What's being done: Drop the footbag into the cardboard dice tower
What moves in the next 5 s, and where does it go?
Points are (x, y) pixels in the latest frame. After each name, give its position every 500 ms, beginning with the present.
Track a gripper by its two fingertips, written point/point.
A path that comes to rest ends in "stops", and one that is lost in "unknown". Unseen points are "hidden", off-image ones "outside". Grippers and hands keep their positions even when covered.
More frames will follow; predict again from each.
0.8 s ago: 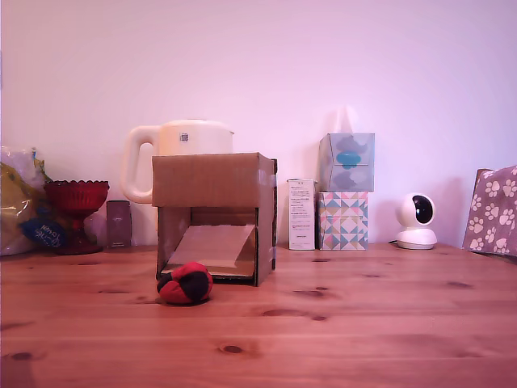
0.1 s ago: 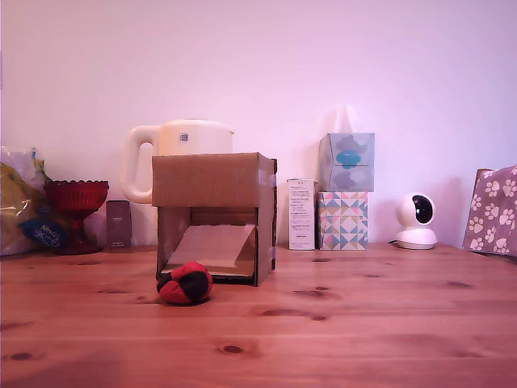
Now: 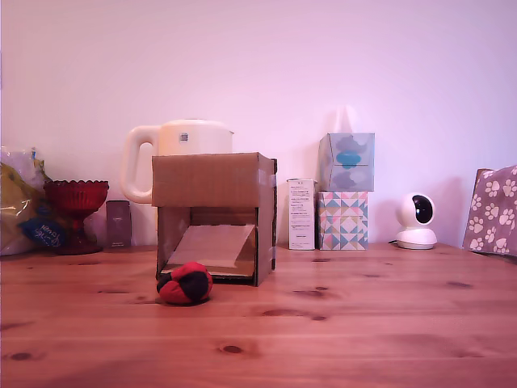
red and black footbag: (185, 283) (185, 283) (185, 283) (185, 283) (185, 283) (185, 283) (185, 282) (180, 246) (175, 160) (188, 87) (211, 67)
gripper: outside outside (86, 168)/(87, 168) (127, 207)/(127, 207) (163, 228)/(176, 224) (166, 254)/(207, 249) (171, 288)/(202, 290) (181, 286)/(188, 286) (170, 157)/(177, 155) (179, 64)/(185, 63) (214, 67)/(220, 66)

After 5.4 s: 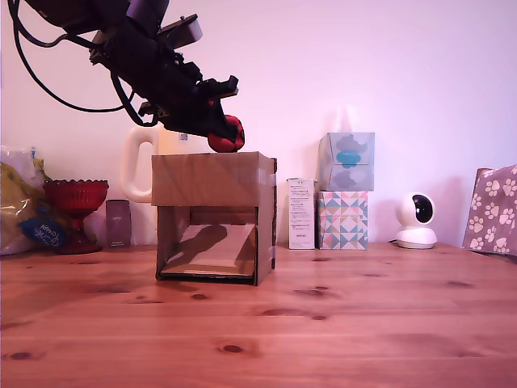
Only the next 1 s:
red and black footbag: (226, 134) (227, 150) (194, 276)
gripper: (226, 136)/(231, 136) (217, 138)/(239, 134) (204, 127)/(227, 120)

